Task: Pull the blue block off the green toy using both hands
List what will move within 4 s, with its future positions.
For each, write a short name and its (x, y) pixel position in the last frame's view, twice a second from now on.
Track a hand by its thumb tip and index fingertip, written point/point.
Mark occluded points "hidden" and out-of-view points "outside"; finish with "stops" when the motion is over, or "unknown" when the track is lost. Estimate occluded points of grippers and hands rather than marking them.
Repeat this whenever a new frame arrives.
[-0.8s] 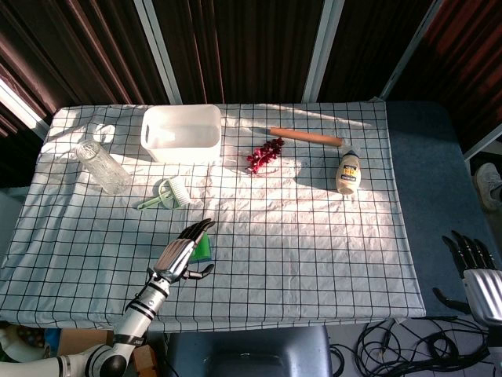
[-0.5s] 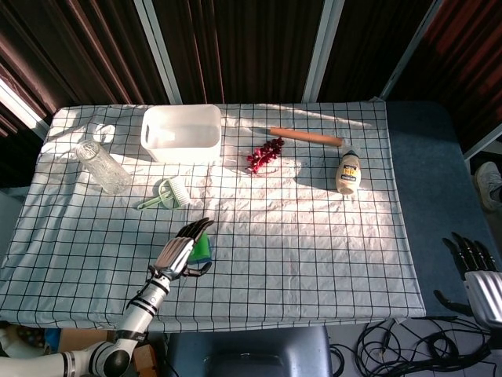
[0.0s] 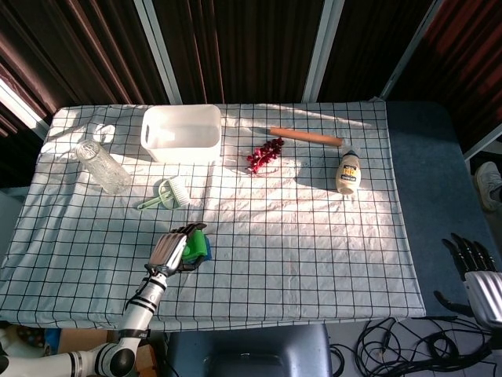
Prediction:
green toy block: (193, 246) (187, 245) (186, 249) (189, 252) (196, 257) (194, 257) (188, 252) (169, 244) (165, 252)
blue toy block: (198, 248) (197, 244) (199, 248) (202, 251) (210, 256) (209, 256) (213, 250) (256, 226) (300, 218)
left robot hand: (202, 257)/(206, 225) (198, 254)/(198, 234) (196, 262)/(199, 241) (199, 265)/(202, 245) (207, 271)/(210, 251) (205, 271)/(208, 251) (199, 266)/(202, 246) (180, 256)/(182, 236) (173, 260)/(175, 243)
right robot hand: (435, 292)/(443, 240) (425, 291)/(431, 237) (337, 265)/(330, 207) (253, 269)/(235, 214) (216, 279)/(201, 224) (213, 272)/(206, 235) (218, 265)/(209, 235) (262, 240)/(256, 212) (304, 231)/(300, 204)

